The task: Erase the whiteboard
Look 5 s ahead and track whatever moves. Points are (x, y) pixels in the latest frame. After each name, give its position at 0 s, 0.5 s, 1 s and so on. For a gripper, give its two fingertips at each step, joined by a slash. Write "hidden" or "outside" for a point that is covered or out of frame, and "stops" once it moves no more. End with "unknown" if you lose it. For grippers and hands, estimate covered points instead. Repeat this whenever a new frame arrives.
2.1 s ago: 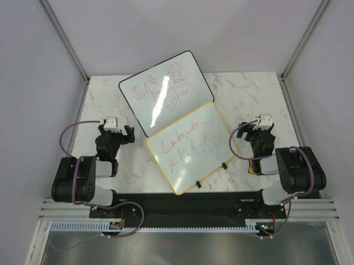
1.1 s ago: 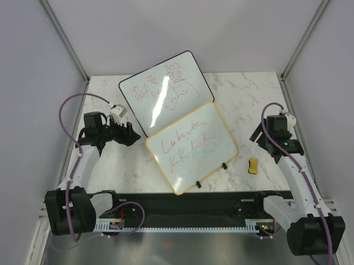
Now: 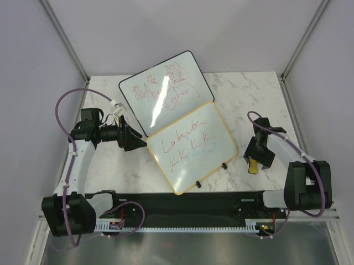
yellow eraser: (253, 166) (254, 167) (254, 160) (247, 150) (214, 135) (199, 124) (186, 128) (167, 144) (174, 142) (180, 142) (179, 148)
robot's left gripper: (142, 136)/(146, 143) (142, 134)/(146, 142) (141, 134)/(146, 142) (140, 137)/(146, 143) (146, 137)/(150, 141) (153, 139)/(154, 141) stops
robot's right gripper: (248, 162)/(262, 168) (248, 162)/(259, 166) (250, 162)/(256, 165) (252, 138)/(257, 139) (205, 135)/(210, 133) (197, 129)/(203, 127) (184, 128)/(189, 125) (180, 132)/(185, 130) (195, 128)/(200, 126) (198, 133)/(203, 131) (180, 149)/(185, 146)

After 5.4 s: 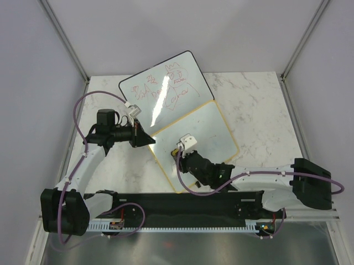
yellow eraser: (178, 153) (210, 144) (172, 160) (200, 151) (210, 146) (204, 146) (193, 155) (173, 160) (164, 140) (166, 152) (173, 169)
robot's right gripper: (175, 156)/(180, 153) (217, 140)/(222, 140) (166, 164)/(170, 161) (204, 144)/(210, 143) (183, 155)/(187, 152) (190, 153)/(194, 151) (185, 160)/(190, 158) (176, 167)/(180, 163) (158, 133)/(162, 130) (163, 159)/(167, 155) (170, 179)/(174, 175)

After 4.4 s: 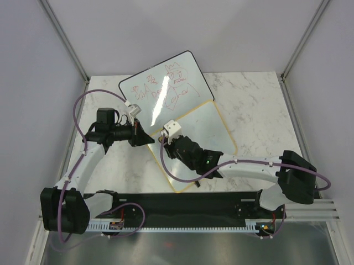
yellow eraser: (165, 140) (170, 172) (180, 161) (185, 162) (194, 160) (193, 165) (186, 165) (187, 158) (181, 163) (179, 164) (183, 162)
robot's right gripper: (162, 143)/(167, 140) (169, 181)/(172, 177) (180, 161)/(185, 158) (174, 167)/(178, 164) (189, 163)/(194, 161) (194, 165)/(199, 163) (188, 169)/(193, 166) (190, 166)/(194, 163) (179, 173)/(182, 169) (180, 174)/(183, 171) (182, 174)/(186, 171)

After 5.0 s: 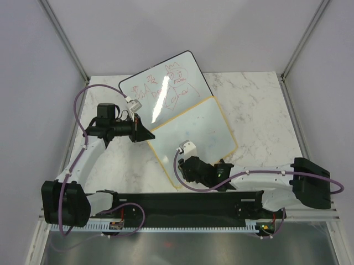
yellow eraser: (184, 162) (174, 160) (182, 163) (182, 169) (181, 169) (181, 169) (184, 164) (202, 149) (203, 144) (212, 138) (202, 148)
robot's right gripper: (182, 169)/(186, 167) (175, 166)/(179, 163) (183, 164)/(187, 161) (182, 171)/(186, 168) (181, 173)/(185, 170) (182, 173)/(186, 170) (182, 168)/(186, 165) (222, 140)/(227, 140) (194, 148)/(199, 146) (216, 136)/(221, 136) (189, 157)/(194, 155)

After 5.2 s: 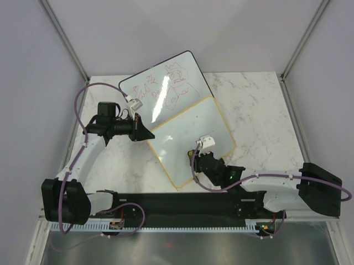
yellow eraser: (194, 155) (205, 150) (211, 148) (218, 134) (219, 132) (215, 138) (214, 139) (215, 133) (208, 129) (216, 128) (209, 134)
robot's right gripper: (191, 156)/(196, 155) (200, 149)/(205, 149) (207, 158)/(212, 158) (206, 141)/(211, 141) (220, 139)/(225, 139) (211, 141)/(215, 142) (213, 142)/(217, 142) (209, 137)/(214, 137) (196, 131)/(201, 130) (210, 126)/(214, 127) (210, 130)/(215, 130)

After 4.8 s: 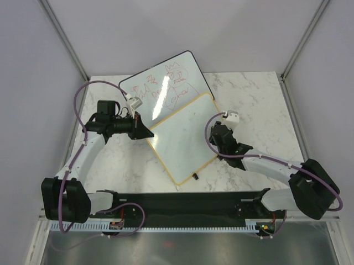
yellow eraser: (216, 130) (194, 142) (174, 150) (188, 124) (178, 136) (200, 108) (183, 117) (207, 106) (208, 111) (197, 124) (199, 130)
robot's right gripper: (211, 132)/(216, 133) (206, 130)/(210, 131) (172, 152)/(176, 150) (190, 121)/(195, 120) (172, 141)/(176, 139) (198, 109)/(203, 108) (180, 118)/(184, 116) (203, 108)/(208, 107) (185, 116)/(189, 115) (196, 126)/(201, 125) (186, 149)/(190, 147)

